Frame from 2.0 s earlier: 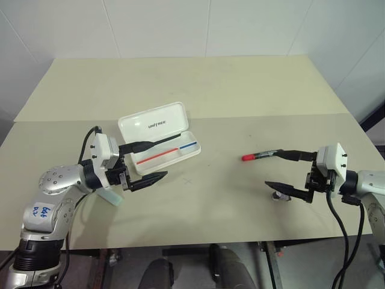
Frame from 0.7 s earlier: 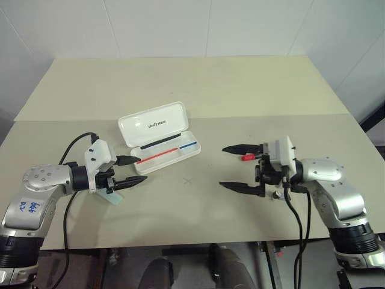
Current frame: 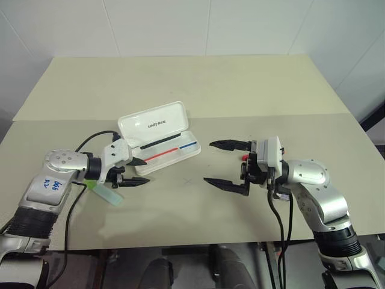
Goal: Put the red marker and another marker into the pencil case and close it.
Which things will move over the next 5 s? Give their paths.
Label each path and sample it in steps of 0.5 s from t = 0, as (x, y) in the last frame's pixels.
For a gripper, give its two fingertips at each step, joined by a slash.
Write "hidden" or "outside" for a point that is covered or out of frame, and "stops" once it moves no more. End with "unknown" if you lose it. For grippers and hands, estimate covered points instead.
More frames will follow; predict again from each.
white pencil case: (159, 138) (159, 138) (164, 140) (178, 148) (192, 154) (197, 156) (198, 157) (193, 157) (190, 157) stops
green-capped highlighter: (103, 191) (103, 191) (104, 190) (109, 189) (113, 188) (115, 187) (112, 187) (108, 189) (105, 190) stops
small wrapped eraser: (282, 196) (282, 196) (282, 196) (287, 198) (292, 201) (293, 202) (291, 200) (286, 198) (282, 196) stops
left gripper: (147, 164)/(150, 180) (153, 166)/(155, 182) (150, 168)/(152, 173) (161, 175)/(162, 180) (172, 180)/(173, 185) (180, 182)/(180, 193) (188, 182)/(185, 210) (183, 163)/(184, 192) (176, 140)/(180, 170) (170, 128)/(174, 163) (167, 130)/(174, 166)
right gripper: (209, 144)/(203, 178) (210, 138)/(202, 173) (209, 134)/(202, 170) (212, 135)/(204, 171) (213, 137)/(206, 173) (214, 138)/(208, 174) (215, 137)/(208, 173) (230, 136)/(228, 167) (250, 134)/(252, 160) (257, 149)/(262, 172) (262, 146)/(265, 166)

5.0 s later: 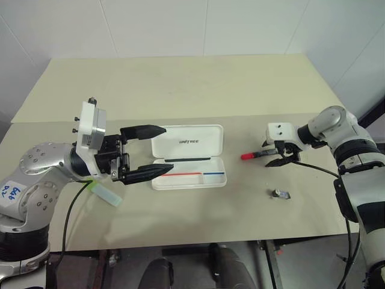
red-capped black marker: (262, 154) (255, 147) (248, 140) (231, 146) (212, 155) (193, 163) (192, 161) (194, 161) (194, 161) (197, 161) (197, 161)
left gripper: (167, 130)/(174, 166) (164, 135)/(171, 170) (162, 142)/(167, 175) (155, 148)/(160, 180) (146, 152)/(153, 183) (137, 156)/(146, 185) (138, 155)/(147, 185) (139, 156)/(149, 185) (122, 155)/(144, 172) (92, 182)/(122, 177) (84, 188)/(118, 182)
right gripper: (262, 146)/(265, 166) (255, 144)/(257, 156) (247, 138)/(248, 146) (230, 143)/(231, 150) (213, 151)/(213, 159) (195, 158)/(195, 167) (189, 150)/(192, 169) (185, 148)/(191, 173) (212, 150)/(218, 176) (211, 141)/(219, 168) (210, 137)/(219, 166)

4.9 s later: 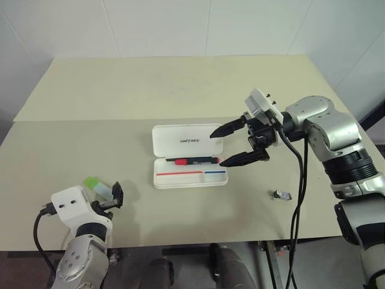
green-capped highlighter: (103, 191) (106, 191) (104, 189) (91, 180) (118, 140) (176, 140) (190, 169) (183, 178) (184, 176) (187, 180) (187, 180)
left gripper: (82, 189)/(117, 182) (92, 185)/(123, 182) (96, 191)/(112, 188) (86, 187)/(99, 182) (110, 145)/(124, 145) (168, 140)/(175, 152) (183, 164)/(187, 178) (179, 173)/(180, 185) (180, 171)/(182, 183) (186, 166)/(185, 190) (192, 157)/(190, 188)
right gripper: (210, 137)/(219, 165) (209, 138)/(220, 168) (210, 140)/(221, 169) (211, 138)/(221, 167) (221, 137)/(224, 166) (239, 138)/(235, 165) (250, 146)/(244, 174) (248, 158)/(244, 188) (247, 157)/(242, 187) (246, 156)/(241, 186) (250, 163)/(245, 191)

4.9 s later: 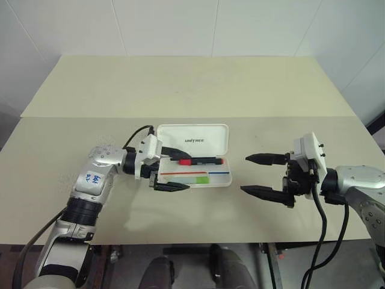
small wrapped eraser: hidden (284, 196) (284, 196) (282, 195) (286, 194) (262, 186) (233, 178) (215, 174) (214, 179) stops
left gripper: (192, 157)/(190, 187) (192, 157)/(188, 193) (189, 159)/(184, 198) (186, 157)/(181, 195) (182, 154)/(179, 193) (175, 157)/(173, 194) (167, 161)/(166, 197) (161, 165)/(161, 198) (161, 164)/(162, 197) (158, 155)/(161, 188) (144, 152)/(147, 164)
right gripper: (245, 158)/(240, 187) (269, 179)/(264, 206) (277, 189)/(272, 214) (273, 180)/(269, 203) (276, 188)/(276, 197) (253, 184)/(253, 189) (223, 176)/(224, 182) (205, 173)/(206, 178) (206, 167)/(209, 189) (210, 151)/(212, 181) (248, 138)/(242, 166)

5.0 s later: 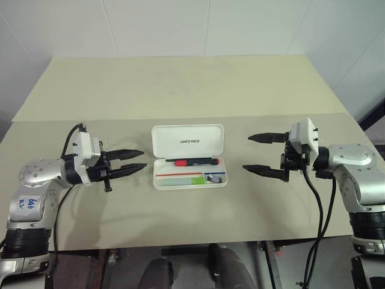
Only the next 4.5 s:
white pencil case: (189, 157) (191, 157) (191, 158) (192, 159) (193, 167) (193, 173) stops
left gripper: (144, 152)/(147, 164) (134, 128)/(137, 131) (144, 127)/(146, 130) (154, 127)/(156, 130) (170, 151)/(172, 154) (181, 172)/(181, 174) (183, 171)/(184, 173) (165, 154)/(166, 157) (152, 141)/(157, 156) (152, 138)/(161, 164)
right gripper: (248, 138)/(242, 166) (250, 135)/(243, 164) (248, 135)/(242, 163) (247, 135)/(240, 163) (246, 137)/(238, 164) (244, 141)/(236, 167) (244, 142)/(235, 169) (251, 143)/(241, 169) (260, 144)/(250, 171) (267, 144)/(256, 171)

